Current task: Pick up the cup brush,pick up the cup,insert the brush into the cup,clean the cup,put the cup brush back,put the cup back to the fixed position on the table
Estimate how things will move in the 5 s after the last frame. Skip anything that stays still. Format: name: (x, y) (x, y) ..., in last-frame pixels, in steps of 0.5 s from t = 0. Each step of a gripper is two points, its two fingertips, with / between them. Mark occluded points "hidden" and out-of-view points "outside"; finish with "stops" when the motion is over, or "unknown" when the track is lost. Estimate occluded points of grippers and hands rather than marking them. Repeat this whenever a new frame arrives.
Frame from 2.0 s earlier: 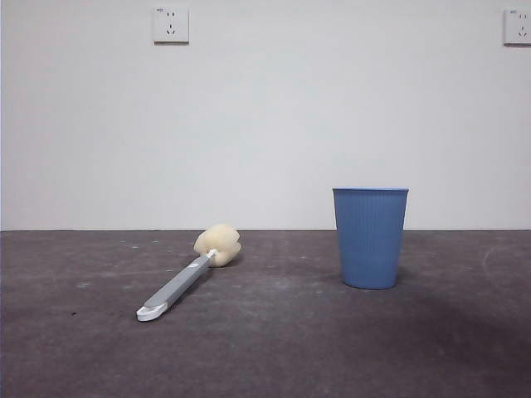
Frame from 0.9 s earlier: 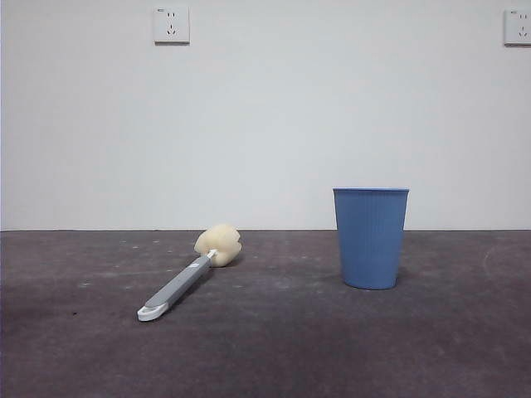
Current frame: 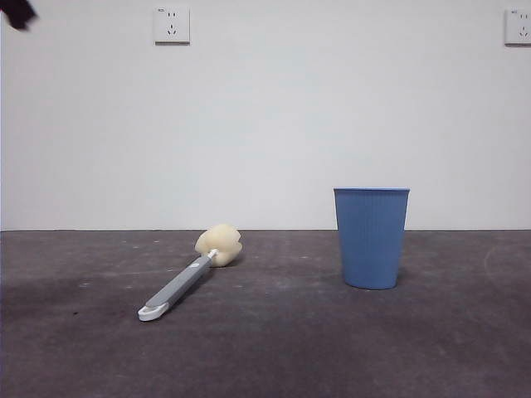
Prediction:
cup brush with cream sponge head and grey handle: (194, 268) (194, 268) (194, 268) (195, 268) (205, 223) (154, 70) (133, 77) (134, 78) (137, 81) (149, 89) (159, 114)
blue ribbed plastic cup: (370, 236) (370, 236) (370, 236) (370, 236) (370, 236) (370, 236) (370, 236) (370, 236) (376, 229) (399, 199) (424, 166)
left gripper: (0, 46)/(24, 27) (119, 227)/(197, 222) (128, 286)/(205, 293) (155, 301)/(176, 308) (146, 250)/(163, 258) (80, 88)/(92, 96) (40, 91)/(50, 99) (40, 91)/(50, 99) (35, 94)/(45, 101) (17, 102)/(27, 109) (4, 117)/(7, 125)
right gripper: outside outside outside outside outside (407, 123)/(482, 167) (363, 204)/(437, 218) (338, 218)/(404, 227) (338, 222)/(395, 226) (363, 201)/(420, 192) (405, 189)/(441, 173)

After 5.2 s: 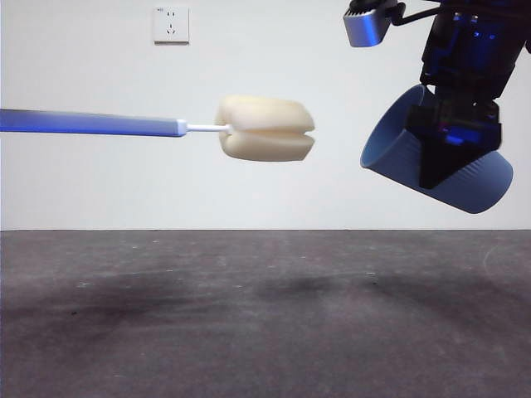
cup brush with cream sponge head and grey handle: (162, 127) (208, 146) (234, 175) (228, 190) (216, 185) (247, 194) (137, 158) (112, 109) (202, 176) (200, 253) (199, 265)
blue ribbed plastic cup: (435, 153) (423, 168) (391, 183) (369, 201) (376, 198) (374, 198) (387, 185) (429, 104) (465, 0) (461, 0) (440, 19)
left gripper: (0, 124)/(0, 133) (12, 151)/(19, 161) (70, 178)/(77, 188) (76, 180)/(82, 191) (48, 172)/(51, 184) (118, 188)/(125, 201) (0, 135)/(0, 146) (28, 104)/(32, 114) (154, 200)/(174, 206) (160, 280)/(181, 290) (155, 293)/(188, 300)
right gripper: (424, 187)/(448, 170) (427, 210)/(431, 184) (399, 229)/(399, 200) (383, 248)/(376, 216) (390, 245)/(382, 213) (388, 246)/(380, 213) (388, 230)/(392, 198) (388, 150)/(427, 124) outside outside outside

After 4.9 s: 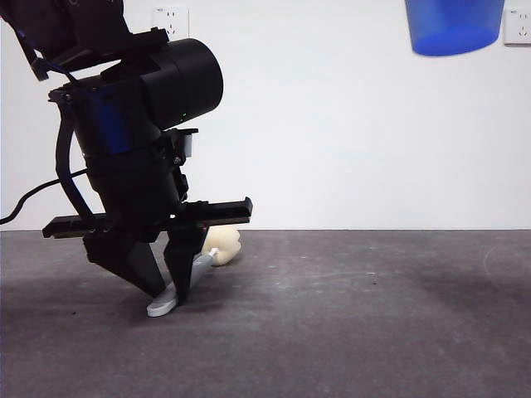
blue ribbed plastic cup: (454, 0) (385, 95) (368, 211) (368, 236) stops
left gripper: (161, 296)/(182, 304) (132, 278)/(210, 279) (118, 128)/(190, 108) (110, 105)/(179, 78) (109, 105)/(178, 80) (103, 113)/(152, 96) (96, 122)/(117, 119) (102, 116)/(109, 121) outside outside outside
right gripper: outside (345, 93)/(409, 104) (335, 205)/(388, 209) (334, 232)/(388, 234) (331, 217)/(397, 221) (393, 139)/(454, 164) (456, 54)/(492, 98) (475, 76)/(484, 85) stops

